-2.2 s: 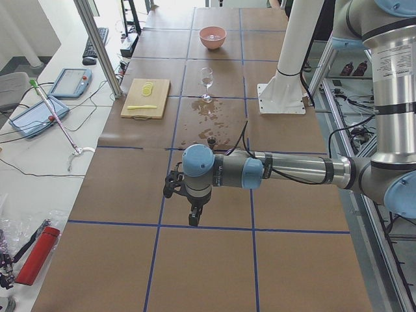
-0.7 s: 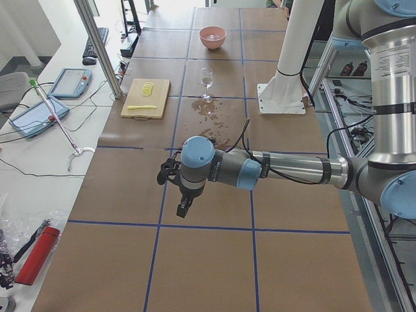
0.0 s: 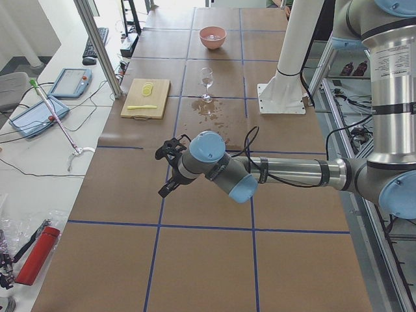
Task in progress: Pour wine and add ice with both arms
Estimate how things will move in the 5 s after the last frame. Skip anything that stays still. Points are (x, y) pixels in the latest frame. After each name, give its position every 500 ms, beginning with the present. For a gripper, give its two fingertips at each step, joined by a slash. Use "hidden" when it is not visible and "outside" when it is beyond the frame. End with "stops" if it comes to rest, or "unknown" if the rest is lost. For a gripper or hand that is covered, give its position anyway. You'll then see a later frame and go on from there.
robot's left gripper: (164, 191)/(181, 176) (164, 172)/(183, 159) (170, 151)/(184, 137) (181, 142)/(192, 128) (192, 141)/(200, 128) (203, 143)/(210, 130) (206, 148)/(212, 135) (207, 154)/(212, 141) (207, 156)/(212, 144) (208, 153)/(211, 146) (209, 152)/(212, 145)

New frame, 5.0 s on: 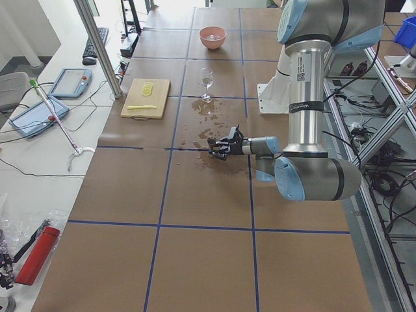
steel jigger: (212, 148) (212, 148) (212, 147) (211, 145) (211, 143) (213, 132) (216, 115) (220, 96) (217, 86) (212, 78) (210, 74)
robot's left gripper: (209, 152)/(212, 145) (209, 152)/(211, 145) (208, 151)/(211, 145) (208, 149)/(209, 146) (208, 147)/(209, 143) (209, 135)/(210, 133) (217, 109)/(220, 107) (217, 94)/(220, 93) (210, 87)/(213, 86) (208, 79)/(211, 78) (208, 76)/(211, 75)

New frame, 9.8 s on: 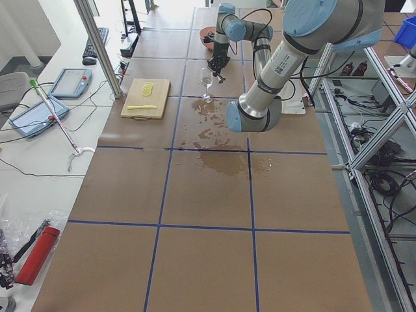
steel jigger: (216, 73) (215, 74) (215, 74) (215, 75) (212, 74) (209, 73) (206, 72) (201, 90) (197, 110) (196, 126) (203, 137)
robot's left gripper: (215, 77)/(218, 76) (215, 77)/(218, 77) (213, 78)/(216, 77) (213, 79)/(216, 79) (213, 79)/(217, 78) (212, 77)/(215, 77) (204, 76)/(207, 76) (198, 84)/(202, 83) (198, 108)/(201, 106) (191, 132)/(194, 130) (199, 143)/(201, 140)

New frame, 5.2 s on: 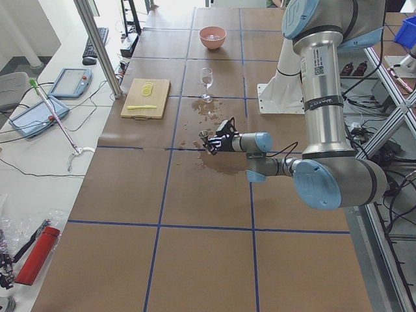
steel jigger: (205, 141) (210, 146) (212, 149) stops
robot's left gripper: (203, 145)/(205, 142) (209, 150)/(211, 147) (210, 151)/(211, 148) (209, 151)/(211, 148) (210, 152)/(211, 149) (210, 152)/(211, 149) (209, 155)/(213, 146) (209, 156)/(215, 143) (208, 152)/(214, 138) (208, 144)/(214, 129) (207, 137)/(214, 124)

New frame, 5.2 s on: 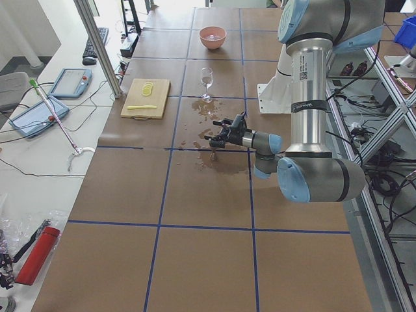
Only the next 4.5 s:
robot's left gripper: (205, 137)/(213, 123) (188, 137)/(198, 127) (166, 147)/(180, 138) (146, 162)/(161, 151) (152, 196)/(162, 178) (179, 219)/(183, 198) (199, 224)/(202, 202) (198, 227)/(201, 204) (192, 230)/(193, 206) (184, 226)/(187, 202)

